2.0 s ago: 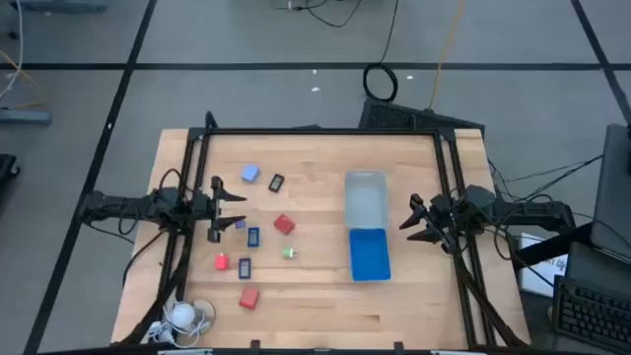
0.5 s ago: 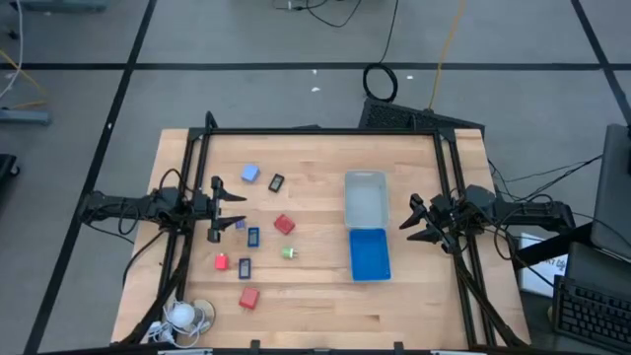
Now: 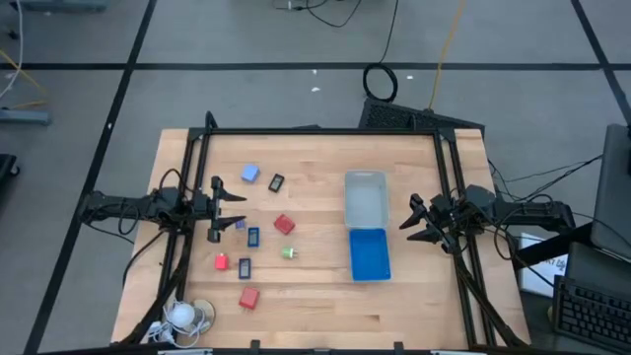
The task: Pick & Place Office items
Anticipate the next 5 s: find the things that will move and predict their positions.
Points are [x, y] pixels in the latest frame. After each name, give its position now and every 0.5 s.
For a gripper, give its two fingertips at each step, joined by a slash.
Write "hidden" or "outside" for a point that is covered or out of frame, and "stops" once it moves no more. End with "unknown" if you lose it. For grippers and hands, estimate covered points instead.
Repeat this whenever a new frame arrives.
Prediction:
robot's left gripper: [247, 201]/[246, 217] [247, 201]/[246, 217] [247, 201]/[246, 217] [247, 201]/[246, 217] [246, 200]/[245, 216] [244, 194]/[243, 209] [240, 178]/[243, 188] [235, 167]/[244, 174] [240, 161]/[257, 168] [239, 170]/[258, 178] [237, 171]/[254, 179]

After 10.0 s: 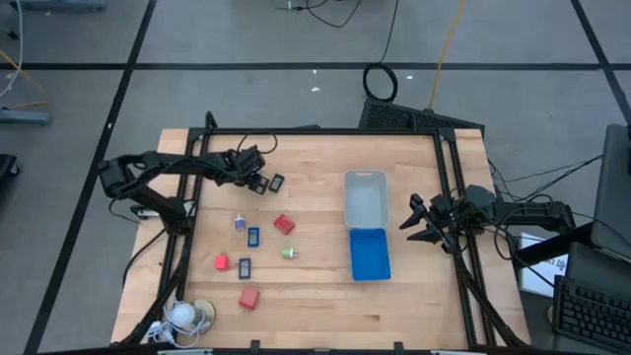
light blue charger plug: [251, 174] [255, 171] [258, 169] [263, 172] [273, 178] [283, 187] [287, 191] [293, 194] [301, 201] [304, 209] [307, 215]
robot's left gripper: [245, 177]/[255, 182] [248, 174]/[258, 179] [251, 171]/[260, 178] [257, 174]/[266, 182] [267, 181]/[274, 190] [280, 187]/[284, 198] [285, 192]/[288, 205] [285, 187]/[289, 201] [302, 200]/[303, 214] [303, 207]/[304, 220] [303, 212]/[303, 225]
robot's right gripper: [405, 240]/[399, 231] [405, 240]/[399, 231] [405, 240]/[399, 231] [406, 241]/[401, 236] [406, 240]/[401, 237] [406, 239]/[400, 234] [400, 228]/[396, 221] [391, 205]/[391, 196] [369, 210]/[371, 193] [331, 222]/[330, 202] [316, 223]/[312, 204]

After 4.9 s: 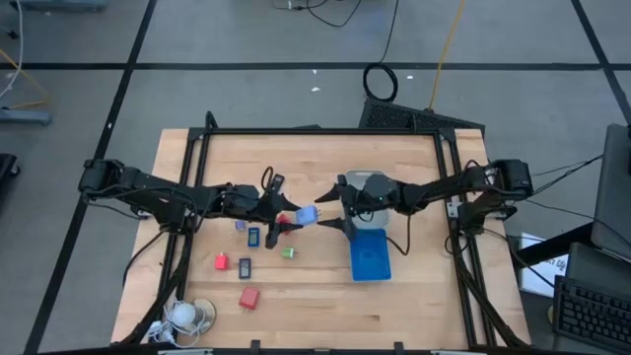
light blue charger plug: [307, 215] [307, 215] [306, 217] [305, 219] [302, 218] [300, 217] [301, 216] [300, 215] [302, 214] [315, 211] [342, 201]
robot's left gripper: [303, 212]/[303, 225] [303, 211]/[303, 225] [303, 211]/[303, 225] [303, 210]/[303, 226] [303, 210]/[303, 226] [303, 210]/[303, 225] [303, 211]/[303, 224] [303, 208]/[303, 223] [276, 195]/[275, 214] [251, 184]/[253, 203] [253, 188]/[255, 205]
robot's right gripper: [317, 223]/[314, 203] [312, 227]/[308, 208] [308, 230]/[304, 210] [309, 228]/[306, 214] [307, 235]/[304, 214] [299, 232]/[297, 211] [297, 227]/[296, 212] [297, 226]/[296, 212] [298, 224]/[298, 210] [310, 220]/[309, 206] [339, 210]/[339, 195]

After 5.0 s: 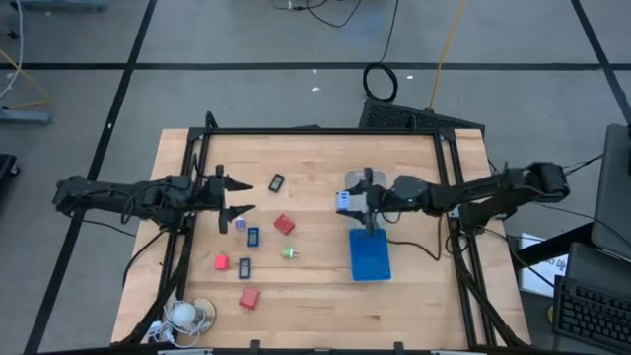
light blue charger plug: [342, 201] [365, 187] [370, 181] [369, 183] [357, 188] stops
robot's right gripper: [339, 210]/[339, 195] [358, 195]/[359, 181] [361, 189]/[364, 176] [361, 191]/[364, 179] [351, 196]/[354, 185] [354, 194]/[358, 183] [355, 195]/[359, 184] [356, 196]/[361, 186] [352, 195]/[357, 184] [352, 196]/[358, 183] [353, 192]/[358, 177]

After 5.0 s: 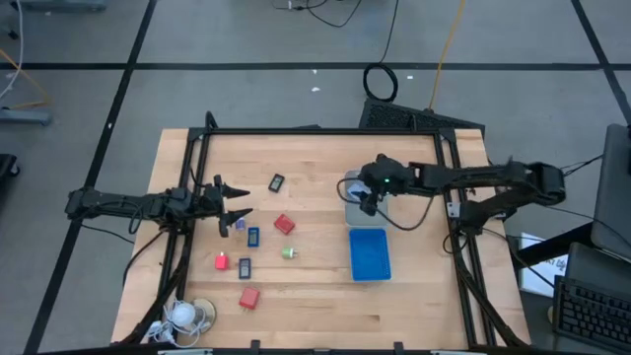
robot's left gripper: [250, 194]/[253, 210] [250, 193]/[253, 208] [244, 180]/[250, 190] [246, 181]/[253, 190] [251, 183]/[262, 190] [267, 183]/[279, 191] [265, 181]/[278, 188] [267, 182]/[280, 189] [270, 186]/[283, 192] stops
robot's right gripper: [353, 192]/[358, 177] [366, 203]/[368, 186] [390, 209]/[390, 191] [399, 212]/[397, 194] stops

